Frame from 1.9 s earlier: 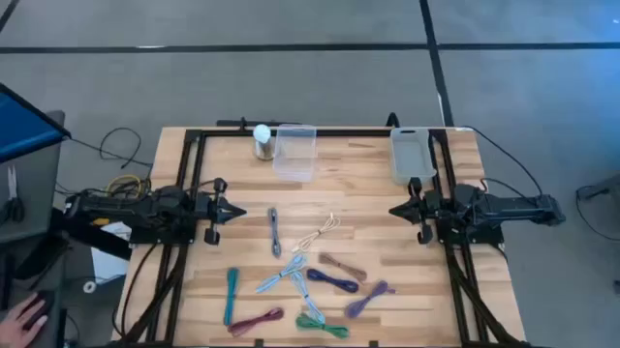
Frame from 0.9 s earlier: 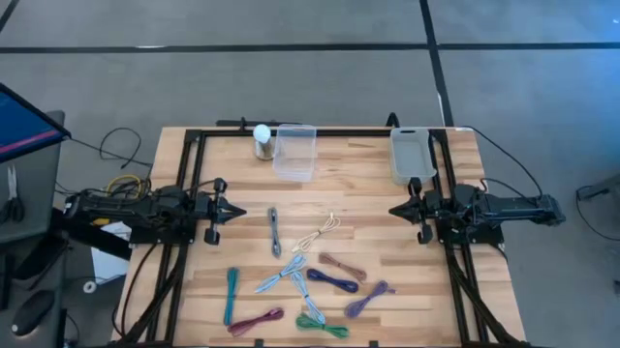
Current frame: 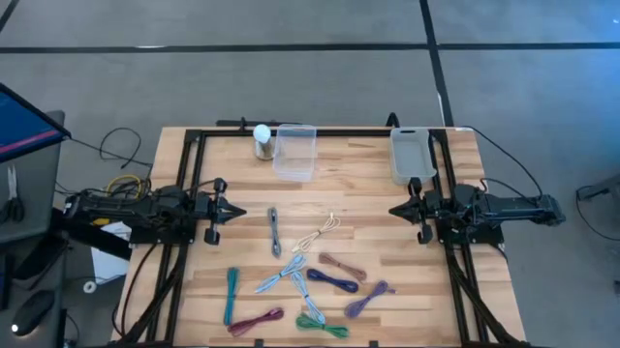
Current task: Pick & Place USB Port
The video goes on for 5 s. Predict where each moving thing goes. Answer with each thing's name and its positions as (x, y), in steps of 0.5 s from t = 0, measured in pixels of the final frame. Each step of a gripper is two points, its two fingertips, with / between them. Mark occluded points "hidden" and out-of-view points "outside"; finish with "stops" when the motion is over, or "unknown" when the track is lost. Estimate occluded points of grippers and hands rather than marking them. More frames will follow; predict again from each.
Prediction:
robot's left gripper: (247, 212)/(247, 213) (247, 212)/(247, 213) (247, 212)/(247, 213) (247, 212)/(247, 213) (247, 212)/(247, 213) (246, 211)/(246, 211) (252, 201)/(252, 201) (259, 190)/(259, 191) stops
robot's right gripper: (389, 211)/(389, 211) (389, 211)/(389, 211) (389, 210)/(389, 210) (389, 210)/(389, 210) (389, 210)/(389, 210) (391, 208)/(391, 208) (398, 201)/(398, 201) (386, 203)/(386, 203) (370, 207)/(370, 207) (342, 212)/(342, 212) (332, 226)/(330, 220)

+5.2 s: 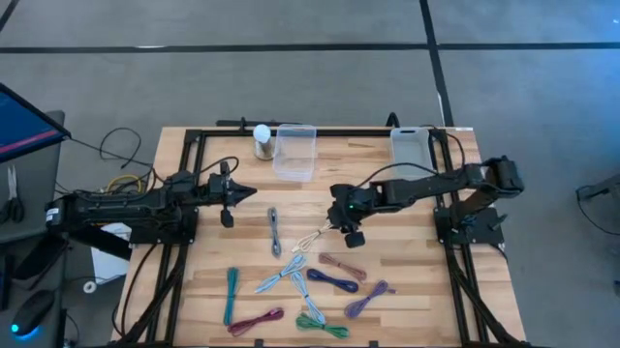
cream coiled USB cable: (317, 233) (317, 233) (317, 233) (317, 233) (316, 232) (311, 227) (320, 212) (337, 190) (355, 167) (378, 153) (405, 145)
robot's right gripper: (328, 229)/(325, 220) (326, 232)/(323, 223) (325, 228)/(323, 220) (326, 229)/(324, 221) (325, 232)/(323, 225) (322, 227)/(322, 227) (325, 210)/(325, 210) (342, 182)/(342, 182) (360, 167)/(360, 167) (388, 152)/(388, 152) (416, 149)/(416, 149)

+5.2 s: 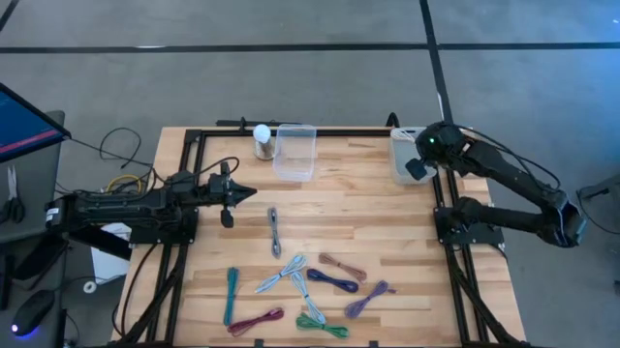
cream coiled USB cable: (416, 141) (417, 142) (415, 145) (413, 150) (408, 160) stops
robot's right gripper: (421, 149)/(421, 149) (423, 149)/(423, 149) (419, 150)/(419, 150) (416, 156)/(416, 156) (415, 157)/(418, 155) (389, 166)/(391, 163) (392, 174)/(393, 170) (392, 200)/(392, 197) (382, 213)/(381, 208) (384, 246)/(381, 242) (383, 260)/(380, 256)

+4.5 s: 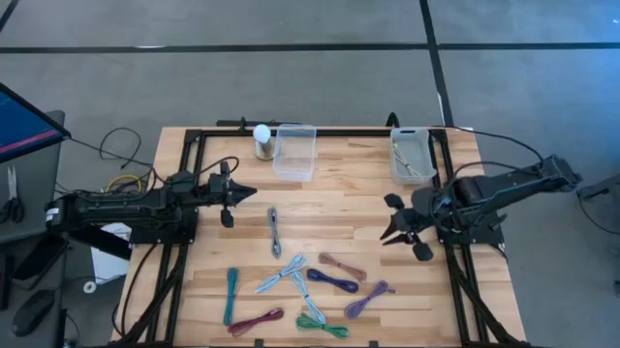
purple coiled USB cable: (368, 300) (368, 300) (368, 300) (368, 300) (368, 300) (368, 300) (368, 300) (369, 299) (370, 298) (370, 289) (378, 246)
robot's right gripper: (384, 246)/(381, 242) (383, 260)/(380, 256) (393, 274)/(388, 266) (387, 286)/(380, 274) (382, 292)/(376, 280) (385, 298)/(379, 287) (381, 300)/(377, 290) (380, 296)/(379, 295) (383, 292)/(383, 291) (381, 285)/(381, 284) (375, 265)/(375, 264)

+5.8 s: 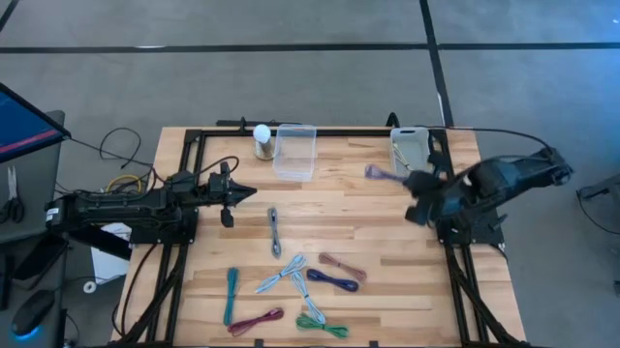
purple coiled USB cable: (391, 177) (407, 148) (411, 142) (414, 141) (414, 143) (413, 146) (411, 148) (410, 150) (409, 153) stops
robot's right gripper: (405, 185)/(405, 184) (422, 154)/(422, 153) (422, 151)/(422, 151) (423, 151)/(423, 151) (422, 153)/(422, 152) (421, 154)/(421, 154) (420, 155)/(422, 153) (418, 157)/(420, 155) (418, 158)/(419, 157) (417, 160)/(421, 156) (391, 171)/(392, 167)

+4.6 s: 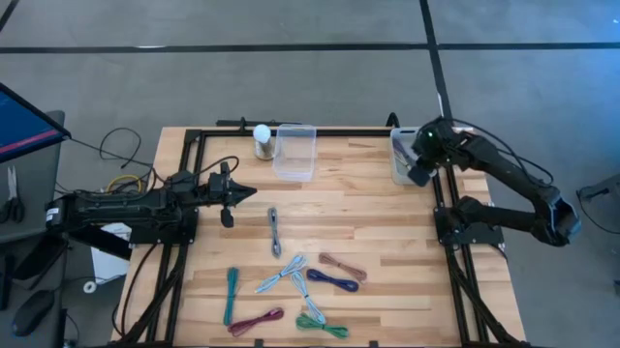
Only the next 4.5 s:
robot's right gripper: (414, 161)/(417, 157) (386, 171)/(387, 168) (371, 184)/(371, 180) (350, 206)/(349, 202) (349, 223)/(349, 218) (348, 244)/(348, 240) (348, 260)/(349, 256) (345, 265)/(346, 261) (342, 268)/(344, 261) (343, 274)/(346, 267)

